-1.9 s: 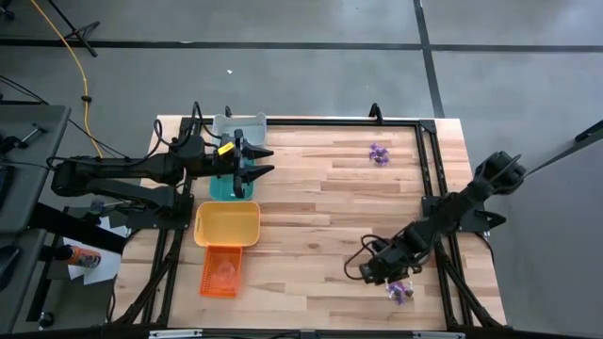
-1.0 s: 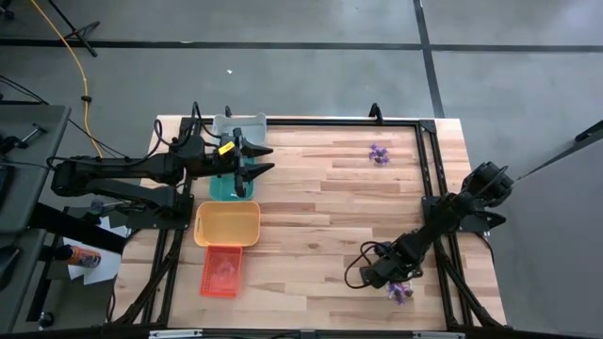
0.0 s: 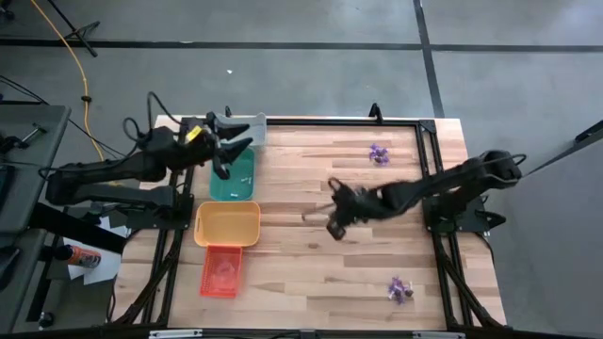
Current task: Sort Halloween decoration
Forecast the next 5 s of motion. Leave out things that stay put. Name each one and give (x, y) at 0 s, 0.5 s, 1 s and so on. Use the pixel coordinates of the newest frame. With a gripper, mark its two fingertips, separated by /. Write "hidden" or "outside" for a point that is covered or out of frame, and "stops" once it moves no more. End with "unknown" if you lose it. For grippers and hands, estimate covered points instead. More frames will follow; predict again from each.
small white bone: hidden (301, 177) (270, 180) (238, 184) (230, 176) (242, 179) stops
robot's left gripper: (249, 127)/(252, 138) (247, 130)/(248, 140) (248, 126)/(251, 137) (251, 130)/(252, 140) (249, 127)/(250, 138) (245, 125)/(246, 136) (245, 130)/(246, 142) (282, 150)/(284, 160) (280, 142)/(284, 151) (276, 135)/(279, 144) (264, 121)/(267, 130)
robot's right gripper: (331, 214)/(331, 213) (301, 176)/(301, 176) (276, 174)/(276, 174) (236, 184)/(236, 184) (229, 177)/(231, 173) (239, 177)/(243, 167) (299, 190)/(301, 179) (336, 167)/(340, 158) (352, 151)/(361, 147) (377, 155)/(388, 154) (382, 157)/(382, 157)

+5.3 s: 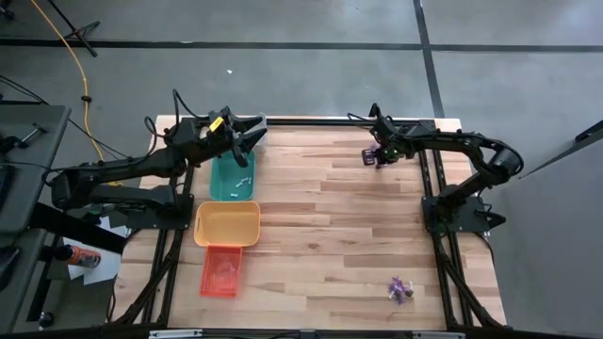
small white bone: hidden hidden (379, 158) hidden hidden hidden hidden (328, 145) (307, 150) (305, 156) (283, 169)
robot's left gripper: (262, 120)/(266, 129) (262, 120)/(266, 129) (263, 120)/(266, 129) (263, 120)/(266, 128) (263, 120)/(266, 128) (261, 119)/(265, 128) (255, 124)/(258, 134) (275, 141)/(276, 151) (290, 147)/(289, 156) (289, 141)/(289, 150) (252, 105)/(252, 115)
robot's right gripper: (379, 161)/(379, 161) (375, 151)/(380, 147) (374, 155)/(379, 150) (375, 160)/(379, 155) (377, 163)/(381, 157) (381, 158)/(381, 157) (375, 145)/(375, 145) (322, 146)/(322, 146) (307, 151)/(307, 151) (309, 153)/(309, 153) (283, 180)/(283, 180)

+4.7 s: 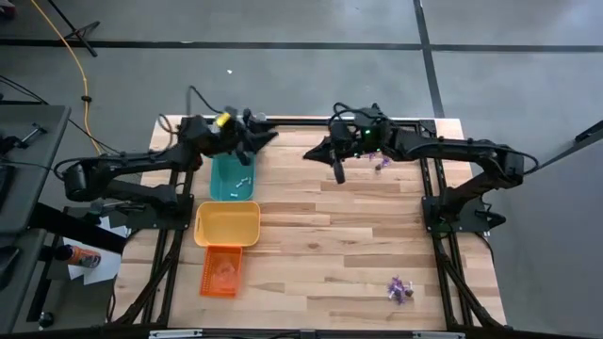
small white bone: (303, 158) (269, 177) (244, 182) (241, 188) (242, 190) (242, 190) hidden hidden hidden hidden hidden
robot's left gripper: (278, 124)/(277, 132) (247, 104)/(247, 114) (251, 108)/(251, 118) (250, 108)/(251, 118) (250, 109)/(251, 118) (254, 113)/(255, 122) (270, 154)/(271, 157) (275, 169)/(275, 169) stops
robot's right gripper: (304, 158)/(304, 158) (270, 186)/(270, 186) (238, 182)/(238, 182) (238, 182)/(241, 176) (267, 186)/(267, 176) (326, 200)/(328, 191) (330, 178)/(331, 168) (340, 212)/(342, 206) (391, 273)/(401, 272) (409, 283)/(421, 280) (408, 285)/(420, 281)

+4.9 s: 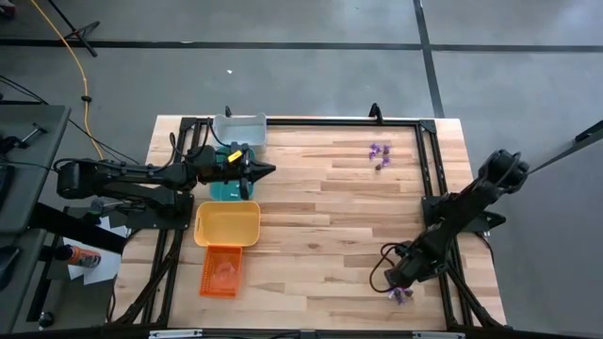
small white bone: (411, 285) (411, 285) hidden hidden hidden hidden hidden (300, 175) (263, 153) (243, 167) (233, 174)
robot's left gripper: (276, 169)/(276, 169) (275, 167)/(275, 167) (275, 166)/(275, 166) (275, 163)/(275, 163) (267, 149)/(267, 149) (250, 131)/(250, 131) (251, 133)/(251, 133) (245, 126)/(245, 126) (242, 124)/(242, 124) stops
robot's right gripper: (407, 285)/(419, 281) (410, 285)/(417, 282) (407, 284)/(413, 282) (407, 285)/(413, 284) (410, 280)/(411, 280) (391, 240)/(391, 240) (342, 212)/(342, 212) (301, 169)/(301, 169) (264, 151)/(264, 151) (236, 173)/(236, 173) (231, 173)/(232, 171)

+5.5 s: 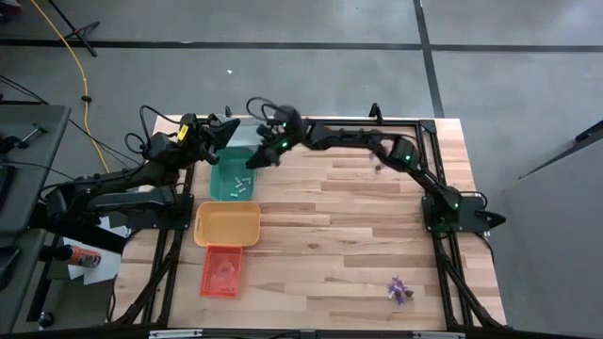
robot's left gripper: (240, 121)/(240, 121) (243, 124)/(243, 124) (269, 147)/(269, 147) (279, 156)/(279, 156) (280, 163)/(280, 163) stops
robot's right gripper: (248, 168)/(247, 165) (311, 181)/(310, 174) (329, 169)/(331, 163) (328, 168)/(329, 161) (329, 164)/(329, 164) (329, 164)/(329, 164) (341, 209)/(341, 209) (379, 288)/(379, 288) (385, 308)/(390, 308) (384, 299)/(392, 300) (386, 296)/(393, 297)

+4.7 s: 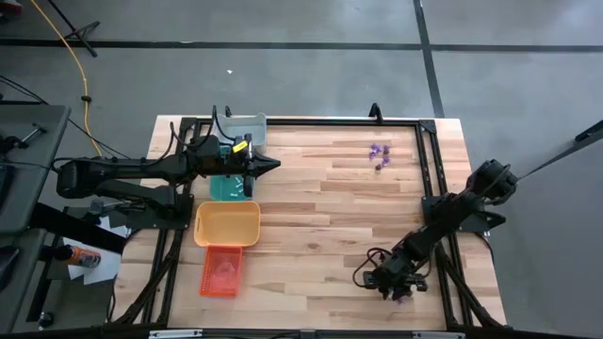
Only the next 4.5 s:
small white bone: (391, 295) (391, 295) (391, 295) hidden hidden (310, 178) (290, 150) (281, 155) (261, 167) (241, 179)
robot's left gripper: (280, 164)/(280, 164) (280, 164)/(280, 164) (280, 164)/(280, 164) (280, 165)/(280, 165) (279, 159)/(279, 159) (279, 158)/(279, 158) (278, 152)/(278, 152) (279, 154)/(279, 154) (259, 130)/(259, 130) (260, 131)/(260, 131)
robot's right gripper: (384, 299)/(392, 299) (388, 294)/(395, 295) (391, 293)/(393, 293) (389, 298)/(389, 298) (350, 248)/(350, 248) (303, 166)/(303, 166) (290, 150)/(290, 150) (290, 151)/(290, 151) (275, 179)/(275, 179) (235, 186)/(235, 186)

